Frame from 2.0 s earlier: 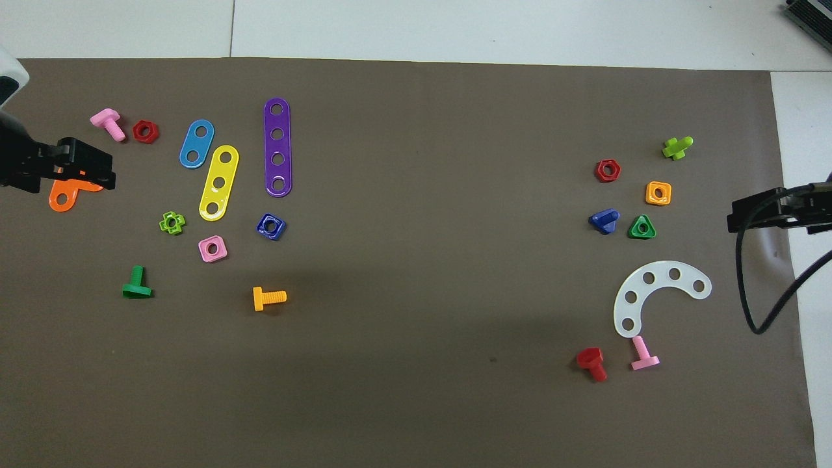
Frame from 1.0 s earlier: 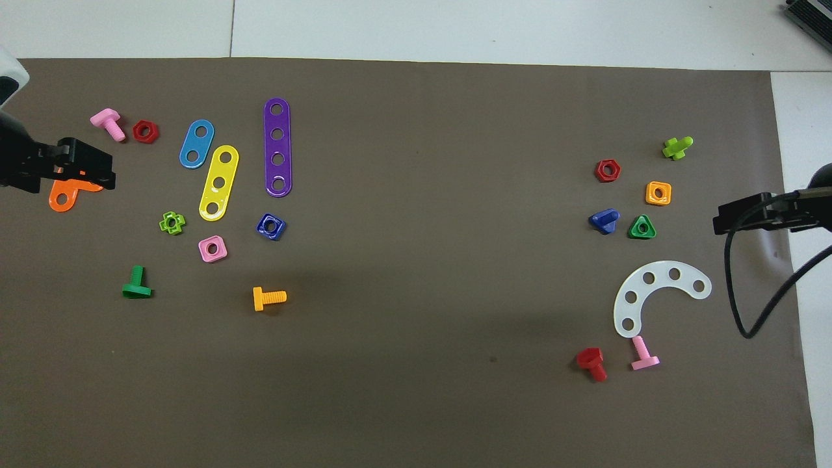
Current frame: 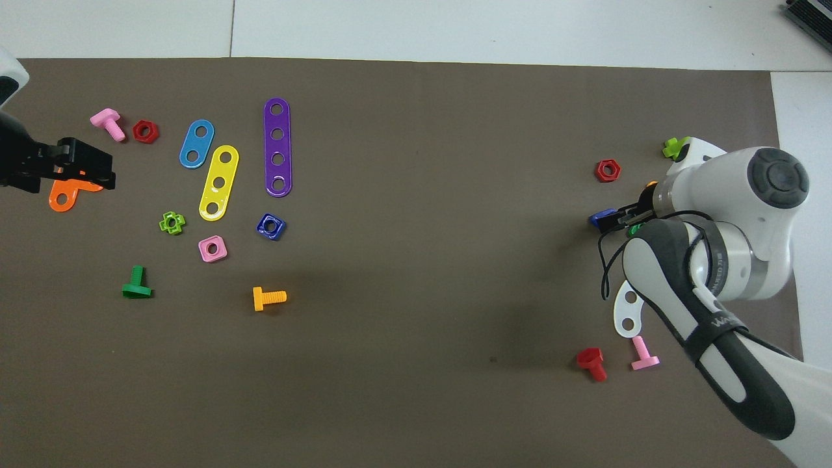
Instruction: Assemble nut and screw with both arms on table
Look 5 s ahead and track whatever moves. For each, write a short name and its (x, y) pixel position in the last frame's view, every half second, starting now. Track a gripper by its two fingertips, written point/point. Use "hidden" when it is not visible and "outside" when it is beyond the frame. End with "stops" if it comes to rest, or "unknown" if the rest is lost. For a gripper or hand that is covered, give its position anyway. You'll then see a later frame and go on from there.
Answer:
blue screw with triangular head: (605, 221) (605, 221) (604, 220) (602, 218) (588, 213) (541, 195) hidden hidden (419, 226) stops
robot's left gripper: (106, 179)/(34, 183) (106, 179)/(34, 183) (106, 179)/(34, 183) (106, 179)/(34, 183) (106, 180)/(34, 184) (108, 182)/(36, 186) (111, 181)/(40, 185) (175, 189)/(112, 188) (235, 202)/(184, 191) (270, 213)/(228, 198) (284, 231)/(248, 212)
robot's right gripper: (648, 206)/(605, 222) (629, 213)/(597, 225) (620, 215)/(595, 225) (610, 216)/(602, 219) (608, 209)/(600, 212) (517, 189)/(507, 191) (429, 220)/(419, 220) (426, 226)/(417, 226) (443, 210)/(408, 212) (571, 173)/(514, 165) (720, 195)/(653, 188)

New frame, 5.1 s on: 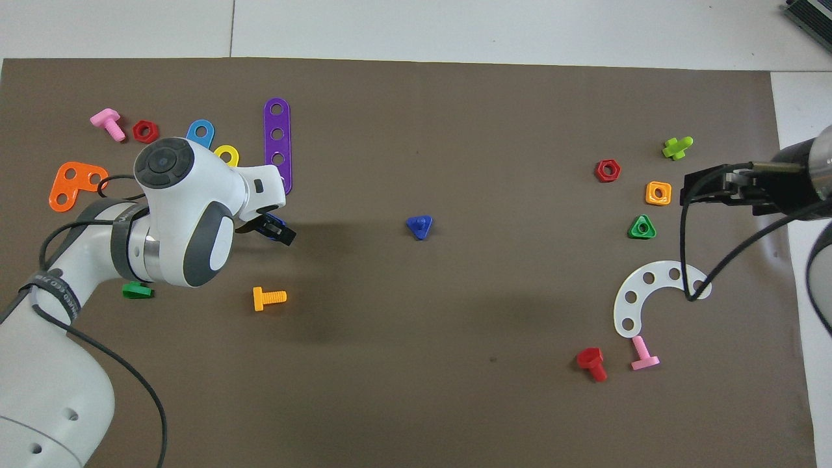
blue square nut: (270, 226) (270, 226) (270, 226) (273, 226) (278, 216) (347, 212) (401, 211) (421, 215) stops
robot's left gripper: (285, 234)/(251, 215) (287, 238)/(256, 220) (285, 236)/(258, 221) (280, 233)/(262, 222) (286, 221)/(266, 214) (355, 212)/(332, 210) (410, 209)/(386, 209) (429, 216)/(405, 216) stops
robot's right gripper: (757, 206)/(688, 198) (797, 225)/(723, 222) (793, 231)/(720, 230) stops

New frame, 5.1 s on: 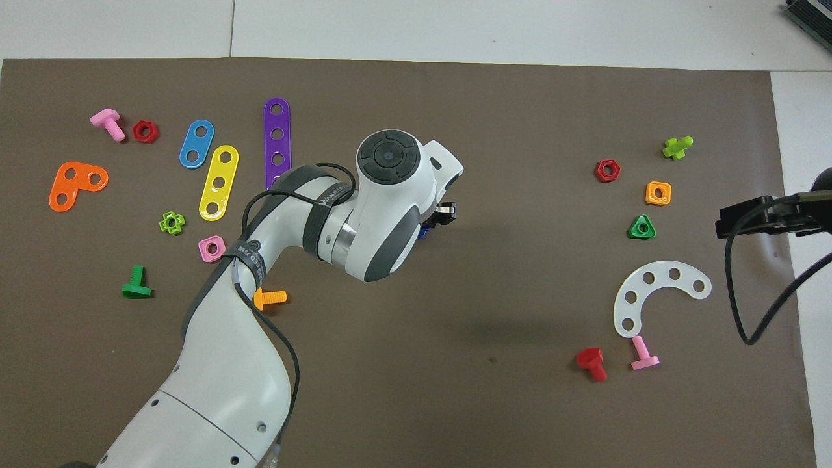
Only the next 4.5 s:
robot's left gripper: (431, 220)/(408, 220) (430, 223)/(407, 223) (440, 218)/(395, 218) (350, 165)/(301, 169) (159, 142)/(103, 137) (108, 184)/(44, 176) (87, 222)/(11, 216) (86, 221)/(8, 216) (84, 208)/(6, 203) (110, 201)/(32, 196)

